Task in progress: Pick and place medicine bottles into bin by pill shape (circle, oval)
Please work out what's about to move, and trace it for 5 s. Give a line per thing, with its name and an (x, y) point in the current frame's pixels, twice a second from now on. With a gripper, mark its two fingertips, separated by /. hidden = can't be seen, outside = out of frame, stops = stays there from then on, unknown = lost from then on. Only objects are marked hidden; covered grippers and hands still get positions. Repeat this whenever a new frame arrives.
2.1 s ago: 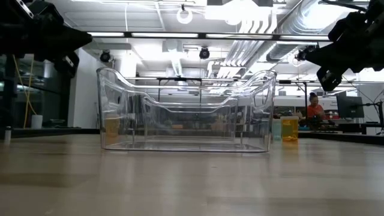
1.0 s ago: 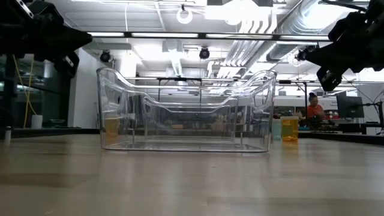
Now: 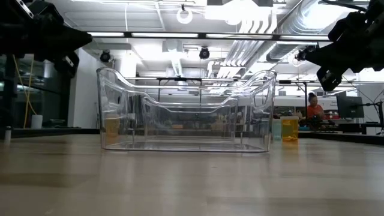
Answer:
amber pill bottle: (289, 129) (289, 129) (289, 129) (289, 129) (289, 129) (289, 129) (289, 129) (289, 129) (289, 129) (289, 128) (264, 73)
robot's left gripper: (93, 40)/(93, 39) (94, 40)/(94, 40) (94, 40)/(94, 40) (94, 40)/(94, 40) (94, 39)/(94, 39) (99, 9)/(98, 5) (117, 20)/(116, 7) (116, 13)/outside stops
robot's right gripper: (305, 59)/(305, 59) (305, 59)/(305, 59) (305, 59)/(305, 59) (305, 59)/(305, 59) (296, 28)/(296, 28) (283, 48)/(286, 54) (288, 85)/(297, 87) (286, 111)/(295, 111) (283, 121)/(291, 122) (285, 122)/(290, 122) (268, 57)/(271, 63)

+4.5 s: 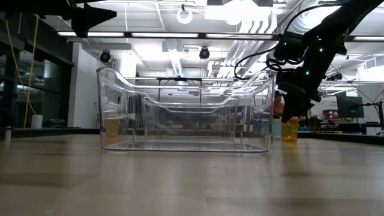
amber pill bottle: (289, 128) (264, 73) (239, 18) (222, 34) (206, 79) (200, 115) (208, 124) (208, 127) stops
robot's left gripper: (116, 13)/outside (116, 13)/outside (118, 6)/outside stops
robot's right gripper: (285, 122)/(290, 122) (268, 57)/(271, 63) (243, 6)/(242, 17) (226, 21)/(229, 28) (200, 79)/(206, 81) (200, 111)/(210, 111) (202, 118)/(212, 118) (201, 119)/(211, 118) (198, 117)/(213, 114) (196, 68)/(208, 70) (218, 1)/(220, 16)

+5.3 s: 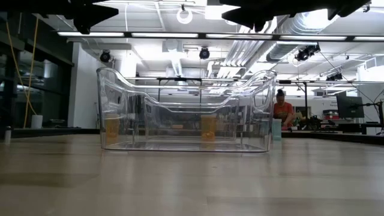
amber pill bottle: (112, 126) (112, 126) (112, 126) (112, 126) (112, 126) (112, 126) (112, 126) (117, 113) (134, 25) (148, 41) (161, 57)
robot's left gripper: (117, 10)/outside (113, 52)/(124, 48) (110, 99)/(123, 99) (110, 111)/(123, 111) (107, 113)/(120, 115) (105, 115)/(118, 117) (106, 116)/(118, 118) (113, 100)/(122, 101) (134, 21)/(135, 11) (134, 10)/outside (143, 31)/(146, 24)

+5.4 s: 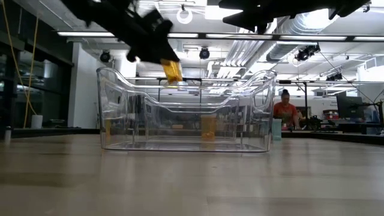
amber pill bottle: (172, 70) (182, 102) (188, 110) (186, 115) (185, 117) (184, 125) stops
robot's left gripper: (168, 65)/(176, 63) (174, 101)/(184, 100) (185, 98)/(195, 98) (178, 104)/(189, 105) (177, 106)/(188, 107) (177, 106)/(190, 107) (181, 71)/(193, 71) (165, 2)/outside outside (129, 2)/outside (129, 2)/outside
robot's right gripper: (218, 6)/(222, 20) (218, 6)/(222, 20) (218, 4)/(222, 18) (218, 3)/(222, 18) (218, 3)/(222, 18) (218, 3)/(222, 18) (218, 3)/(222, 18) (218, 4)/(222, 19) (218, 6)/(223, 20) (243, 77)/(259, 81) (256, 107)/(273, 109)

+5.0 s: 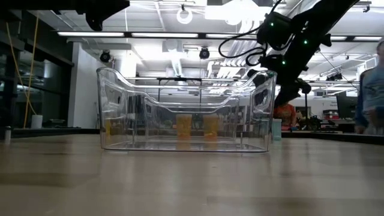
light blue pill bottle: (264, 128) (264, 128) (264, 128) (264, 128) (264, 128) (264, 128) (250, 97) (233, 58) (222, 36) (213, 62) (197, 106)
robot's left gripper: (129, 2)/outside (129, 3)/outside (129, 3)/outside (129, 3)/outside (129, 3)/outside (129, 3)/outside (130, 12)/(128, 0) (130, 18)/(128, 8) (130, 15)/(128, 5) (128, 21)/(130, 11) (128, 21)/(130, 11)
robot's right gripper: (256, 107)/(273, 109) (259, 116)/(276, 117) (260, 120)/(275, 120) (262, 120)/(273, 121) (263, 120)/(273, 121) (264, 120)/(271, 120) (258, 94)/(263, 94) (232, 28)/(234, 31) (227, 22)/(229, 26) (206, 50)/(210, 52) (196, 103)/(201, 103)

